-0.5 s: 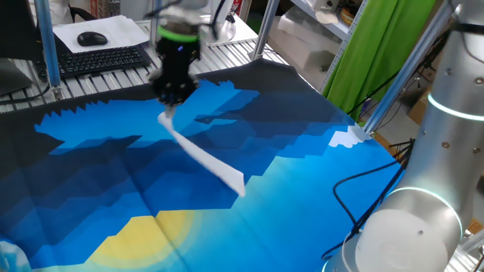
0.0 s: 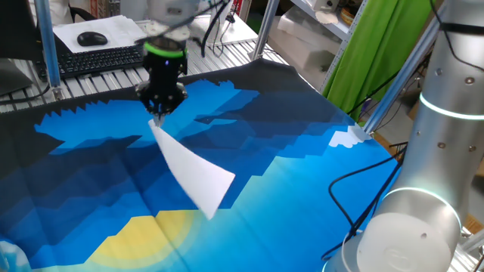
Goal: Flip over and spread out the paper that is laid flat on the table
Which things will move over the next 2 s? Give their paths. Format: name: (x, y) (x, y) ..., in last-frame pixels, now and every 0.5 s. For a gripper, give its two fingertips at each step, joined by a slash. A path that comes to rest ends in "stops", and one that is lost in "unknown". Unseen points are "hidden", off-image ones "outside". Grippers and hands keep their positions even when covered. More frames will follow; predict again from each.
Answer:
white paper sheet: (193, 170) (181, 172) stops
gripper: (156, 126)/(156, 126) (146, 128)/(159, 128) (156, 129)/(161, 129) (182, 132)/(182, 132) (188, 131)/(188, 131)

